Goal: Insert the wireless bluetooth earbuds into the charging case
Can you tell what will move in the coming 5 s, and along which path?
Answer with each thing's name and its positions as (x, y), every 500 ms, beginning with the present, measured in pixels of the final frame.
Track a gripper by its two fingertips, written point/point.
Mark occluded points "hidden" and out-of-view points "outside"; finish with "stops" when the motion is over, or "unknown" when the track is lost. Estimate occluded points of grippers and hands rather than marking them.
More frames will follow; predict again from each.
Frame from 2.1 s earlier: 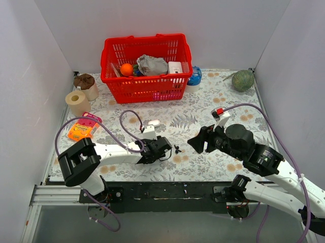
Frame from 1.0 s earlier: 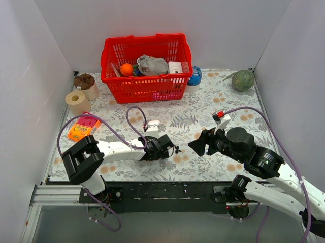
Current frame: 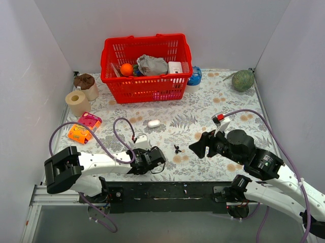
robot's left gripper: (149, 163)/(150, 162) (155, 159)/(156, 159) (150, 154)/(151, 153) (142, 151)/(161, 148) (148, 148)/(166, 151) (147, 146)/(164, 148) (147, 149)/(162, 151) (150, 148)/(164, 150) (150, 148)/(164, 150) (151, 149)/(162, 151) (151, 148)/(161, 153)

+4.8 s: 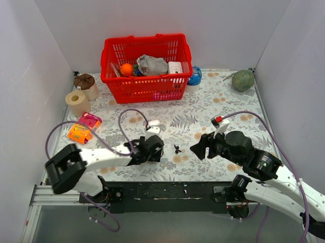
black charging case: hidden (160, 148) (161, 142) (161, 141) (160, 140) (160, 140) (160, 139) (162, 139) (171, 138) (171, 144) (170, 144)
robot's left gripper: (148, 152)/(158, 155) (158, 144)/(166, 152) (160, 136)/(168, 146) (159, 135)/(167, 145) (159, 135)/(166, 145) (158, 134)/(166, 145) (158, 133)/(166, 144) (155, 131)/(168, 146) (160, 129)/(171, 147) (172, 144)/(175, 157) (173, 145)/(174, 153)
robot's right gripper: (190, 147)/(201, 142) (174, 141)/(184, 133) (163, 142)/(173, 134) (160, 141)/(169, 134) (163, 135)/(173, 129) (163, 134)/(170, 129) (163, 134)/(166, 132) (166, 134)/(166, 134) (174, 132)/(174, 132) (172, 137)/(172, 137) (170, 138)/(170, 138)

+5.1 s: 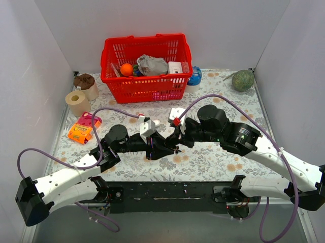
black charging case: (170, 144) (170, 144) (170, 144) (170, 144) (168, 143) (166, 143) (158, 146) (152, 148) (148, 149) stops
robot's left gripper: (173, 146)/(174, 153) (172, 145)/(174, 154) (172, 145)/(174, 152) (173, 144)/(175, 153) (173, 146)/(174, 151) (170, 146)/(171, 151) (159, 152)/(160, 157) (155, 150)/(156, 156) (154, 151)/(155, 157) stops
robot's right gripper: (170, 138)/(170, 138) (169, 138)/(169, 138) (169, 138)/(169, 138) (169, 138)/(169, 138) (169, 138)/(169, 138) (167, 142)/(170, 132) (180, 128)/(188, 122) (181, 152)/(186, 149) (177, 150)/(184, 146) (174, 152)/(181, 148) (172, 154)/(179, 149)

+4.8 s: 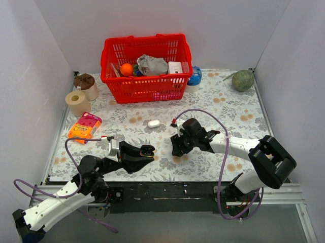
black charging case: (147, 150) (147, 150) (146, 150) (147, 150) (147, 150) (147, 149) (147, 147) (147, 144) stops
black earbud: hidden hidden hidden hidden (176, 155) (182, 155) (189, 155) (199, 155) (200, 155) hidden hidden
robot's left gripper: (153, 152)/(154, 158) (152, 151)/(153, 157) (152, 152)/(153, 157) (152, 151)/(153, 157) (152, 152)/(153, 157) (152, 152)/(154, 157) (152, 149)/(154, 155) (153, 145)/(155, 150) stops
robot's right gripper: (172, 154)/(179, 149) (172, 156)/(178, 151) (172, 157)/(179, 153) (173, 154)/(180, 151) (172, 153)/(177, 151) (174, 153)/(175, 152) (176, 144)/(176, 144) (180, 132)/(184, 129) (192, 148)/(198, 145) (194, 151)/(202, 148) (196, 155)/(203, 152)

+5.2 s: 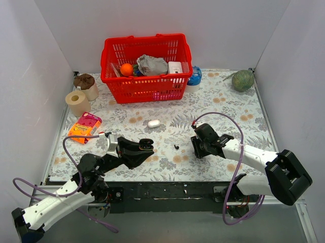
black charging case: (146, 144) (146, 144) (146, 145) (146, 143) (151, 135) (164, 121) (171, 116) (172, 114) stops
robot's left gripper: (152, 145)/(154, 151) (152, 146)/(153, 151) (151, 146)/(153, 151) (151, 146)/(153, 151) (156, 136)/(158, 141) (172, 117)/(174, 123) (179, 113)/(181, 119) stops
robot's right gripper: (195, 154)/(201, 152) (196, 154)/(201, 152) (198, 155)/(201, 154) (196, 153)/(198, 152) (184, 111)/(185, 110) (171, 104)/(172, 101) (167, 114)/(168, 111) (169, 111)/(171, 108) (168, 111)/(169, 109) stops

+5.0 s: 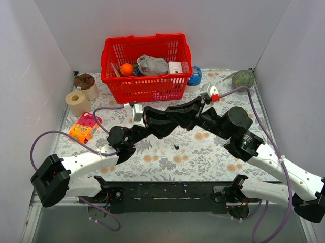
black charging case: (172, 113) (172, 113) (172, 112) (171, 112) (171, 115) (169, 118) (167, 124) (166, 129) (165, 134) hidden hidden
robot's left gripper: (181, 114)/(182, 119) (181, 114)/(182, 119) (180, 113)/(182, 119) (178, 112)/(180, 118) (177, 113)/(179, 119) (173, 115)/(176, 120) (174, 118)/(177, 123) (175, 122)/(177, 127) (171, 131)/(173, 134) (164, 146)/(167, 148) (167, 147)/(171, 148)
robot's right gripper: (166, 111)/(167, 108) (167, 111)/(168, 109) (168, 114)/(172, 107) (176, 109)/(182, 101) (175, 111)/(182, 103) (177, 114)/(177, 114) (175, 116)/(175, 116) (175, 114)/(175, 114) (175, 125)/(176, 125) (178, 142)/(178, 142) (180, 145)/(180, 145)

